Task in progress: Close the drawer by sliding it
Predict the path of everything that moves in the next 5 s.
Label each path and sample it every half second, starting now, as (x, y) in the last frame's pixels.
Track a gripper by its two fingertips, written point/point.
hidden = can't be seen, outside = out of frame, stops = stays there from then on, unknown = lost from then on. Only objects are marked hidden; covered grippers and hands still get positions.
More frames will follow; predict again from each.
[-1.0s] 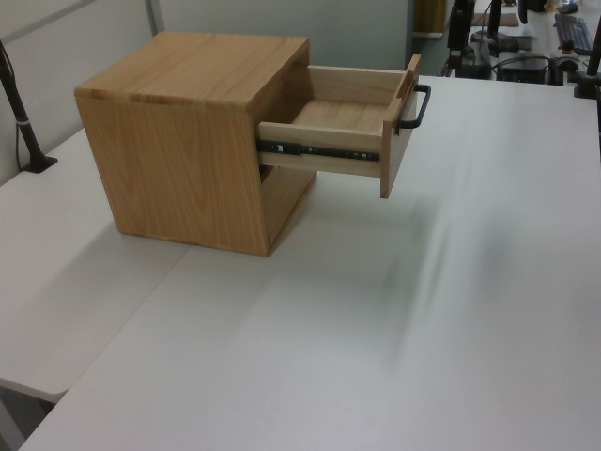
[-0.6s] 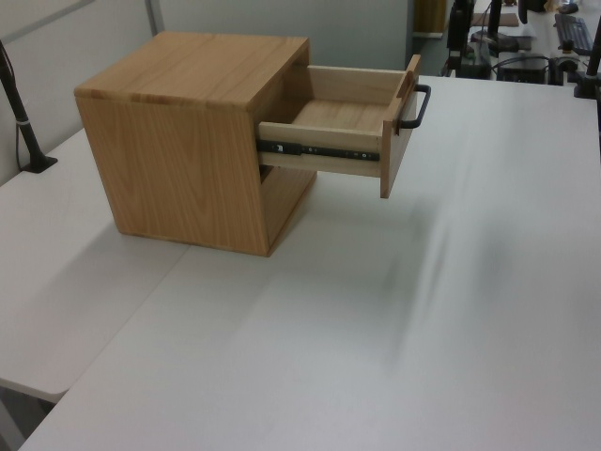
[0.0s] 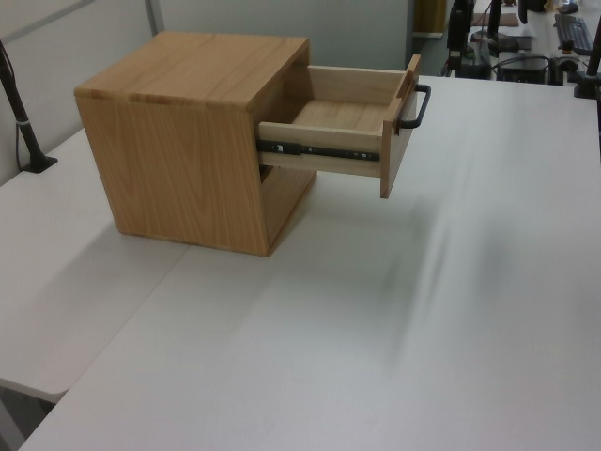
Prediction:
wooden drawer with black handle: (340, 122) (340, 122) (340, 122) (337, 122) (315, 120) (289, 117) (257, 114) (232, 112) (225, 111) stops
gripper: (461, 51)/(455, 70) (459, 69)/(461, 87) (448, 107)/(446, 118) (431, 120)/(427, 125) (406, 119)/(401, 123) (381, 116)/(375, 120) (349, 114)/(342, 117) (325, 109)/(317, 112) (320, 105)/(310, 106) (323, 101)/(312, 103) (380, 95)/(370, 99)

